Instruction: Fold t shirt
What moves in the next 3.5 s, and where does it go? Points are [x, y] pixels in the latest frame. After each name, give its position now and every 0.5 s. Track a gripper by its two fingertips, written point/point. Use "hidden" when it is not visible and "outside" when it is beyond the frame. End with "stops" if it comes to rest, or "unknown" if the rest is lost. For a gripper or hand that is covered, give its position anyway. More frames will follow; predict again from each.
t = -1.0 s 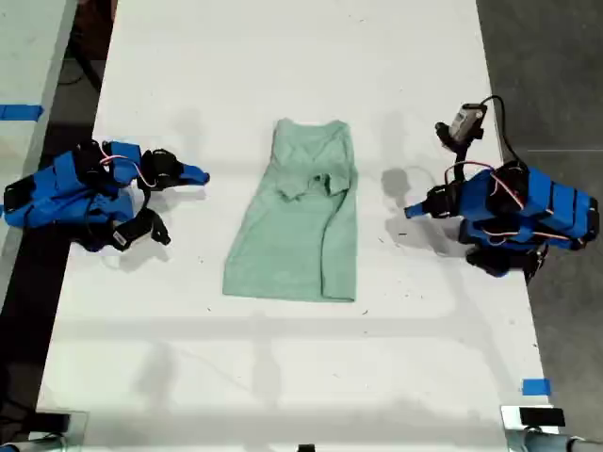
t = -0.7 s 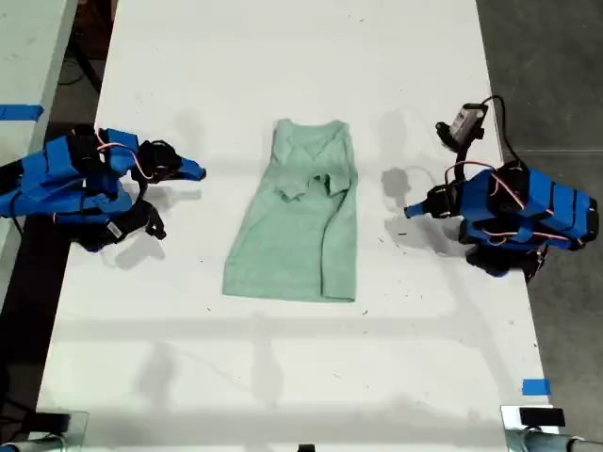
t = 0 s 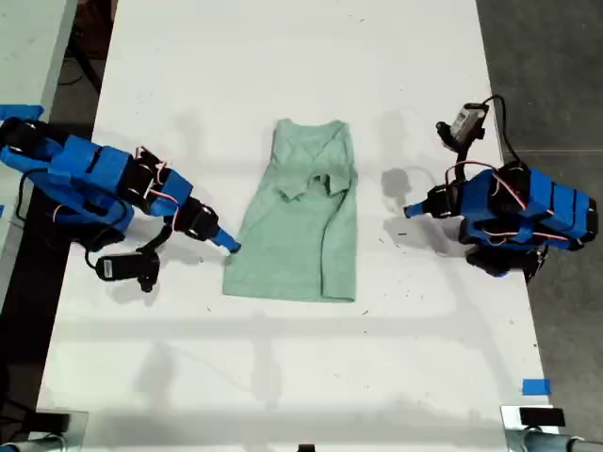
robot's left gripper: [235, 247]/[229, 244] [237, 261]/[223, 256] [241, 254]/[234, 252] [241, 252]/[241, 252] [296, 259]/[296, 259] [290, 242]/[268, 241] [215, 224]/[205, 227] [208, 210]/[205, 212]

